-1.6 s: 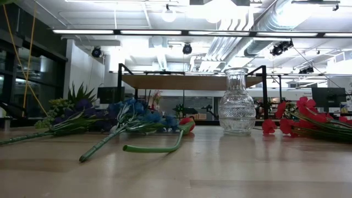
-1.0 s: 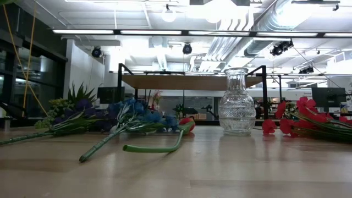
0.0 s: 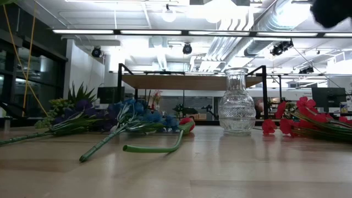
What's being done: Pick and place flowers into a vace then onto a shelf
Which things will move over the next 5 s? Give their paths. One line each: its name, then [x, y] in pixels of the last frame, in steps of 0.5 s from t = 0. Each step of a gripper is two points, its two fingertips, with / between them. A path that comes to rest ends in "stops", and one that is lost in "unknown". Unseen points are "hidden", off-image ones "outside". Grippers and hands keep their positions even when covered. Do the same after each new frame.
red artificial flower bunch: [347, 122] [347, 122] [347, 122] [347, 122] [347, 122] [347, 122] [347, 122] [347, 122] [346, 122] [340, 121] [330, 121]
red artificial flower bunch with grassy leaves: [312, 123] [312, 123] [312, 123] [312, 123] [312, 123] [312, 123] [312, 123] [312, 123] [311, 123] [301, 125] [289, 127]

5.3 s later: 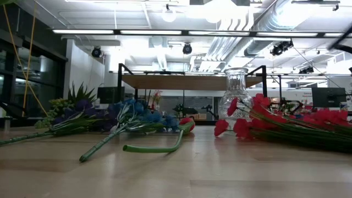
red artificial flower bunch: [327, 122] [322, 81] [301, 43] [235, 19] hidden hidden hidden hidden hidden hidden hidden

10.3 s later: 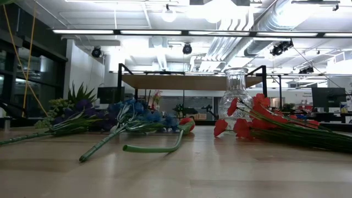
red artificial flower bunch: hidden hidden hidden hidden [64, 3] [75, 5] [87, 5] stops
robot's right gripper: outside outside outside outside outside outside outside outside outside outside [348, 92]/outside

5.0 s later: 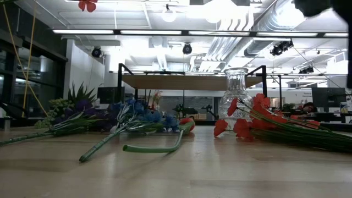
robot's right gripper: [348, 92]/outside [351, 112]/outside [334, 132]/[351, 137] [340, 166]/outside outside outside outside outside outside outside outside

